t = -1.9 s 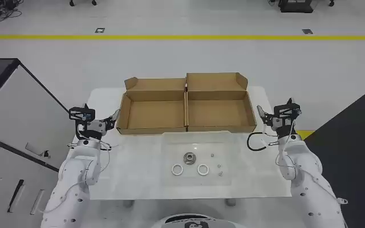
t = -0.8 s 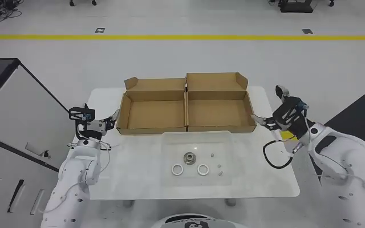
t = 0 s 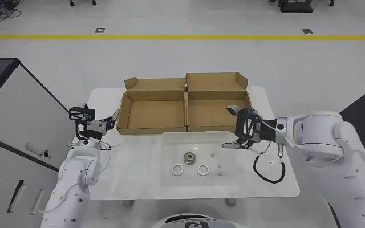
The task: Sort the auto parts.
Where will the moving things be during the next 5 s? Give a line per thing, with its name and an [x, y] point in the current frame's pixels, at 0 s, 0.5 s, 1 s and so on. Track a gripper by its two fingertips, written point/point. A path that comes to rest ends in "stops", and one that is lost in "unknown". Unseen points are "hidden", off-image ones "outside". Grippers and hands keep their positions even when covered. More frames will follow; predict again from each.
robot's right gripper: [222, 148]/[229, 107] [219, 163]/[216, 122] [228, 166]/[221, 130] [226, 166]/[218, 131] [226, 166]/[218, 130] [226, 172]/[220, 136] [225, 173]/[219, 141] [221, 172]/[217, 147] [223, 177]/[219, 150] [223, 175]/[220, 157] [222, 176]/[221, 160]

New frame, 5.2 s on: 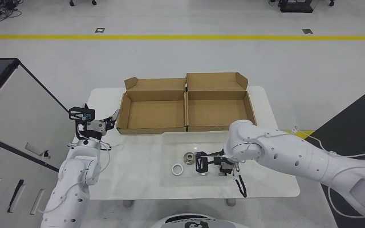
silver hex bolt: [221, 174] [221, 174] [221, 174] [221, 174] [220, 172] [217, 162] [214, 147] [211, 132] [200, 116] [190, 102] [191, 101]
robot's right gripper: [222, 176]/[221, 160] [222, 177]/[221, 162] [222, 177]/[221, 163] [221, 176]/[221, 165] [220, 170]/[220, 170] [220, 156]/[220, 156] [219, 152]/[219, 152] [215, 130]/[215, 130] [200, 112]/[200, 112] [192, 97]/[191, 97] [192, 97]/[191, 97]

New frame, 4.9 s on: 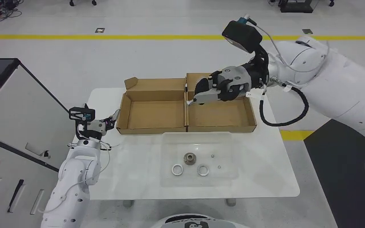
silver hex bolt: [190, 102] [194, 95] [260, 89] [251, 83] [266, 81] [311, 69] [249, 87] [271, 80] [286, 75] [269, 81] [257, 79]
robot's right gripper: [192, 97]/[191, 97] [196, 90]/[195, 90] [254, 84]/[253, 83] [253, 79]/[252, 79] [240, 82]/[239, 81] [311, 66]/[310, 66] [237, 85]/[236, 85] [271, 77]/[269, 77] [260, 77]/[258, 76] [260, 78]/[259, 78] [250, 77]/[249, 77]

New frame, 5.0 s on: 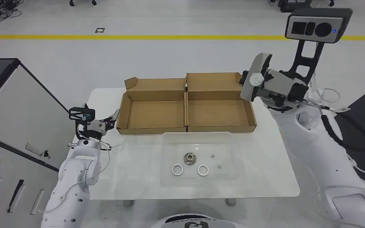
silver hex bolt: [257, 79] [227, 74] [224, 84] [230, 91] [237, 104] [239, 106] [240, 107] [237, 111] [236, 114] stops
robot's right gripper: [250, 77]/[249, 77] [230, 73]/[230, 72] [227, 81]/[227, 81] [232, 89]/[232, 89] [239, 103]/[239, 103] [241, 104]/[242, 104] [242, 104]/[243, 104] [239, 110]/[239, 110] [238, 113]/[238, 113] [235, 115]/[239, 114] [230, 113]/[244, 110]

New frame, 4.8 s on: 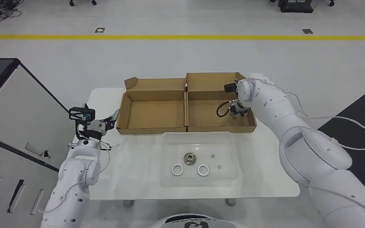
robot's right gripper: [231, 116]/[243, 113] [223, 107]/[248, 100] [216, 105]/[239, 90] [216, 131]/[232, 104] [214, 151]/[222, 119] [212, 157]/[217, 123] [220, 174]/[218, 138] [221, 173]/[218, 141] [220, 169]/[219, 149] [219, 170]/[219, 154] [220, 173]/[220, 157]

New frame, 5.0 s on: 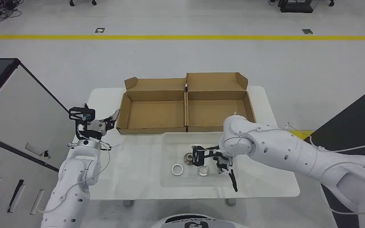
small silver nut: hidden hidden hidden hidden hidden hidden [209, 162] [208, 134] [211, 107] [237, 85] [250, 78]
robot's right gripper: [220, 173]/[220, 157] [222, 173]/[222, 158] [220, 172]/[220, 158] [220, 171]/[220, 159] [220, 165]/[220, 164] [213, 163]/[213, 163] [213, 162]/[213, 162] [210, 132]/[210, 132] [211, 106]/[210, 106] [232, 84]/[232, 84] [249, 78]/[249, 78]

